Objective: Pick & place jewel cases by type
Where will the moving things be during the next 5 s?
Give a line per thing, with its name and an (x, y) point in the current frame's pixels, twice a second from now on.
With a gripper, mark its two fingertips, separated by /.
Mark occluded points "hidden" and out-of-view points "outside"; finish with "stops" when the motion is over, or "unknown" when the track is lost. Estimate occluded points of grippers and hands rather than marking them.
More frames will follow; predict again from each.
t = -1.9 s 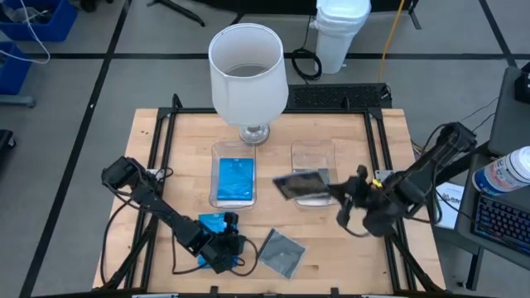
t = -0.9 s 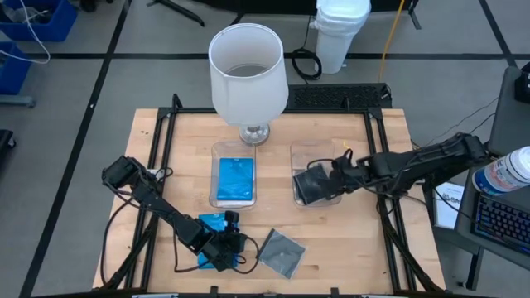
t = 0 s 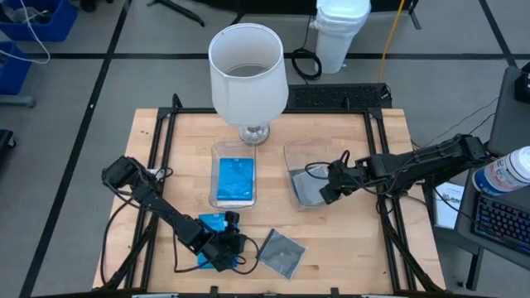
robot's left gripper: (248, 236)/(247, 239) (250, 234)/(250, 236) (251, 235)/(251, 237) (259, 247)/(258, 249) (252, 265)/(251, 267) (216, 255)/(216, 257) (196, 246)/(196, 247) (195, 234)/(195, 235) (201, 234)/(201, 234) (207, 241)/(207, 241) (207, 244)/(207, 245)
robot's right gripper: (325, 194)/(333, 190) (325, 189)/(333, 184) (317, 179)/(322, 171) (310, 235)/(310, 235) (294, 268)/(294, 268) (275, 259)/(275, 259) (248, 260)/(248, 260) (248, 252)/(248, 252) stops

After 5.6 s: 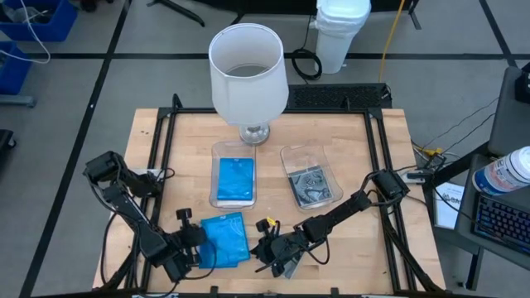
robot's left gripper: (203, 228)/(203, 229) (207, 223)/(207, 224) (210, 226)/(210, 227) (212, 226)/(212, 227) (214, 228)/(214, 229) (214, 228)/(214, 229) (214, 228)/(214, 228) (214, 228)/(214, 229) (216, 229)/(216, 229) (217, 228)/(217, 229) (210, 247)/(210, 247)
robot's right gripper: (250, 251)/(250, 251) (247, 252)/(247, 252) (246, 254)/(246, 254) (251, 265)/(251, 264) (248, 260)/(251, 250) (248, 254)/(251, 244) (247, 261)/(251, 252) stops

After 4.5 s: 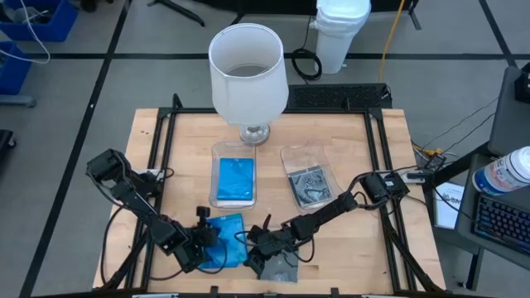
blue jewel case: (224, 239) (224, 239) (224, 239) (226, 240) (226, 238) (225, 239) (224, 245) (229, 222) (235, 178) (234, 177) (233, 175)
robot's left gripper: (217, 228)/(217, 229) (210, 247)/(210, 247) (208, 252)/(208, 252) (214, 252)/(213, 252) (215, 250)/(215, 251) (215, 250)/(215, 252) (211, 258)/(211, 259) stops
robot's right gripper: (248, 263)/(252, 255) (249, 262)/(254, 254) (248, 261)/(253, 253) (246, 262)/(251, 253) (240, 262)/(243, 255) (242, 258)/(242, 257) (241, 261)/(241, 260) (244, 234)/(244, 232) (249, 202)/(250, 201) (247, 193)/(248, 193) (239, 198)/(240, 197)

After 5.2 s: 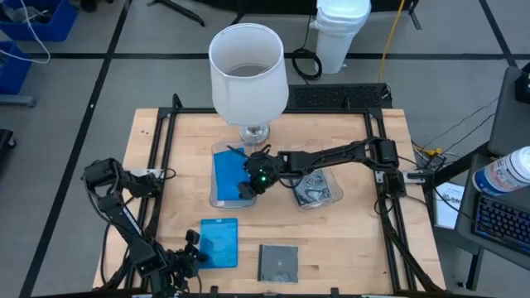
blue jewel case: (233, 174) (236, 181) (238, 183) (239, 183) (239, 181) (242, 180) (244, 184) stops
clear plastic container: (233, 175) (233, 175) (236, 178) (239, 180) stops
robot's left gripper: (209, 258)/(208, 260) (208, 258)/(208, 261) (208, 259)/(208, 261) (208, 259)/(208, 261) (208, 259)/(208, 261) (212, 255)/(211, 258) (213, 254)/(213, 257) (212, 255)/(212, 258) (228, 243)/(228, 246) (232, 256)/(231, 259) (260, 264)/(260, 265)
robot's right gripper: (239, 196)/(240, 196) (242, 198)/(245, 196) (242, 198)/(246, 196) (248, 201)/(252, 199) (249, 199)/(252, 195) (253, 197)/(256, 193) (256, 194)/(260, 191) (252, 205)/(255, 200) (269, 233)/(269, 233) (278, 259)/(278, 259) (295, 260)/(295, 260)

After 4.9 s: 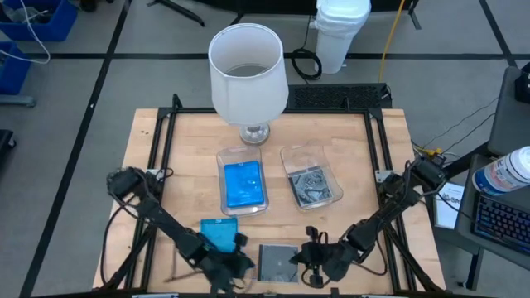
grey jewel case: (278, 263) (278, 263) (278, 263) (274, 259) (272, 257) (272, 257) (272, 257) (273, 257) (276, 255) (274, 254) (272, 245)
robot's left gripper: (255, 265)/(255, 265) (266, 256)/(265, 259) (267, 247)/(267, 248) (265, 248)/(265, 249) (267, 260)/(267, 261) (257, 274)/(256, 275) (258, 273)/(254, 282) (260, 270)/(256, 281) (261, 264)/(258, 275) (262, 259)/(258, 269) (265, 245)/(262, 254)
robot's right gripper: (291, 259)/(291, 259) (303, 281)/(303, 281) (293, 293)/(293, 293) (287, 276)/(287, 276) (288, 285)/(288, 285) (290, 260)/(290, 260) (286, 242)/(286, 242) (288, 236)/(288, 236) (291, 235)/(291, 235) (291, 239)/(291, 239) (291, 249)/(291, 249)

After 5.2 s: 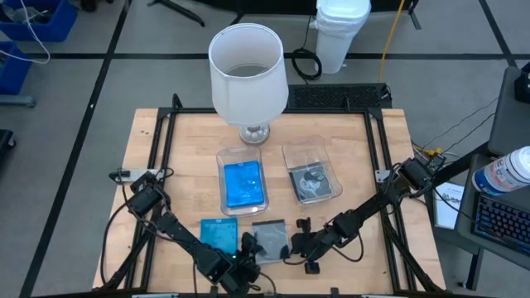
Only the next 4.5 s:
grey jewel case: (271, 242) (268, 242) (265, 245) (263, 243) (263, 233) (263, 222) (268, 209) (272, 198) stops
robot's left gripper: (264, 247)/(261, 256) (263, 249)/(261, 255) (261, 252)/(260, 254) (255, 258)/(255, 259) (250, 254)/(250, 254) (261, 236)/(261, 236) (269, 212)/(269, 212) stops
robot's right gripper: (290, 253)/(290, 253) (289, 252)/(289, 252) (289, 252)/(289, 252) (282, 251)/(282, 251) (271, 259)/(271, 259) (277, 250)/(277, 250) (308, 239)/(308, 239) (291, 231)/(291, 229) (285, 225)/(283, 217) (284, 213)/(282, 205)

